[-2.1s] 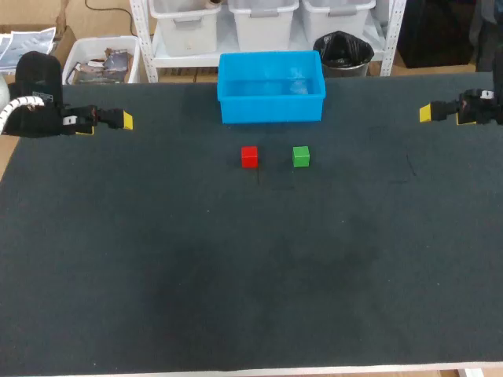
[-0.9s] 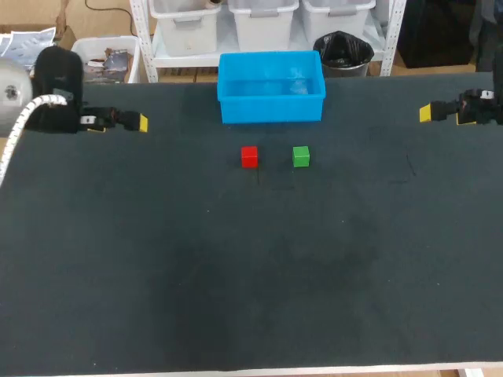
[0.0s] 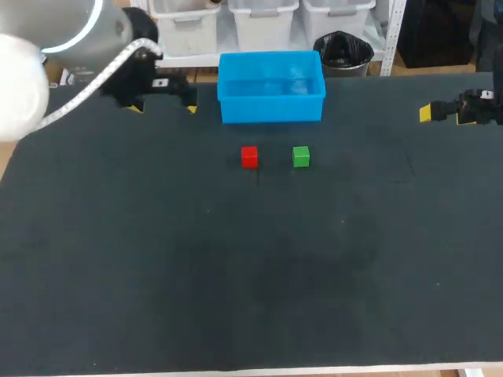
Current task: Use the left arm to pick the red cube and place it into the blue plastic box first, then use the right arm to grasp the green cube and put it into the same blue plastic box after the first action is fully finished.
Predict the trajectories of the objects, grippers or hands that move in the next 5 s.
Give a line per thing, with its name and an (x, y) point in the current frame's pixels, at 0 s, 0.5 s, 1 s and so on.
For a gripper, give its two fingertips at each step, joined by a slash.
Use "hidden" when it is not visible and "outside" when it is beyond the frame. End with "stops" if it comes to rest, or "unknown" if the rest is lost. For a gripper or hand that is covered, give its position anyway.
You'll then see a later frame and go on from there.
robot's left gripper: (141, 108)/(189, 108) (167, 99)/(218, 101) (189, 103)/(240, 103) (206, 106)/(257, 104) (212, 108)/(261, 105) (217, 106)/(265, 104) (217, 99)/(266, 96) (213, 101)/(262, 98) (213, 102)/(262, 98) (213, 115)/(261, 112) (218, 128)/(265, 127)

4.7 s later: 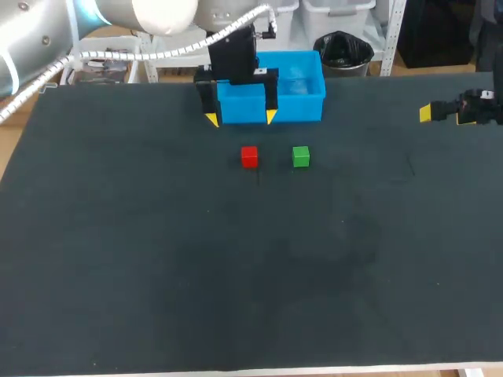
red cube: (249, 157) (249, 157) (249, 157) (249, 157) (249, 157) (248, 150) (246, 131) (248, 95) (246, 63) (246, 53) (247, 55)
robot's left gripper: (216, 122)/(263, 120) (222, 128)/(267, 128) (220, 143)/(264, 143) (218, 158)/(261, 159) (220, 159)/(262, 159) (239, 165)/(254, 165) (238, 137)/(253, 138) (239, 103)/(255, 102) (238, 71)/(254, 68) (239, 62)/(254, 57) (241, 63)/(254, 58)

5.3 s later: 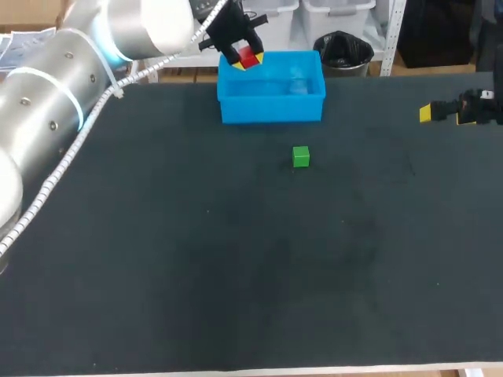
red cube: (248, 57) (245, 72) (243, 87) (241, 99) stops
robot's left gripper: (243, 67)/(256, 62) (239, 75)/(251, 70) (227, 63)/(264, 49) (215, 48)/(255, 36) (207, 47)/(247, 39) (200, 79)/(237, 80) (186, 103)/(220, 105) (177, 111)/(210, 114) stops
robot's right gripper: (422, 116)/(457, 119) (422, 116)/(457, 119) (422, 116)/(457, 119) (422, 116)/(457, 119) (422, 116)/(457, 119) (422, 116)/(457, 119) (422, 116)/(457, 119) (422, 116)/(457, 119) (422, 116)/(457, 119) (399, 126)/(435, 129) (341, 107)/(383, 112)

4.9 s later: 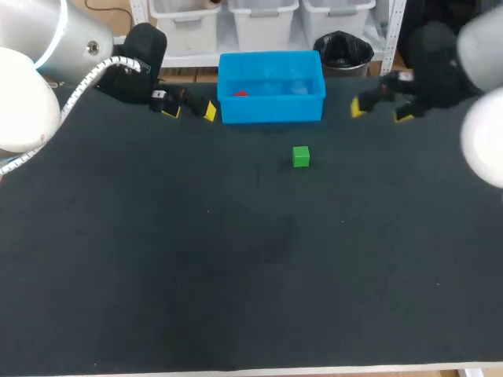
robot's right gripper: (355, 112)/(395, 116) (304, 96)/(351, 98) (293, 98)/(341, 95) (284, 111)/(330, 106) (284, 133)/(329, 128) (282, 150)/(324, 144) (277, 149)/(317, 145) (277, 151)/(318, 147) stops

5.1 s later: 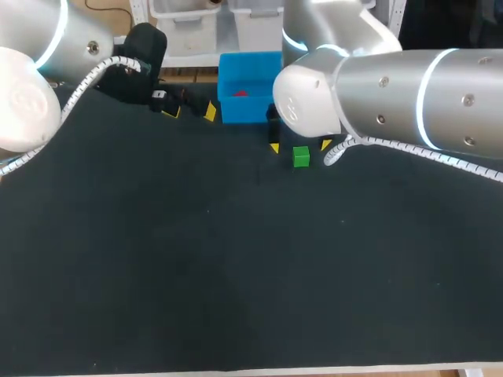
green cube: (301, 156) (301, 156) (301, 156) (301, 156) (300, 156) (299, 132) (298, 102) (305, 76) (323, 53) (318, 46) (308, 42)
robot's right gripper: (280, 150)/(321, 147) (280, 154)/(321, 151) (290, 155)/(315, 154) (283, 160)/(321, 158) (295, 160)/(310, 159) (303, 127)/(318, 127) (298, 108)/(314, 108) (296, 75)/(311, 75) (315, 51)/(328, 50) (308, 44)/(320, 43) (295, 43)/(306, 42)

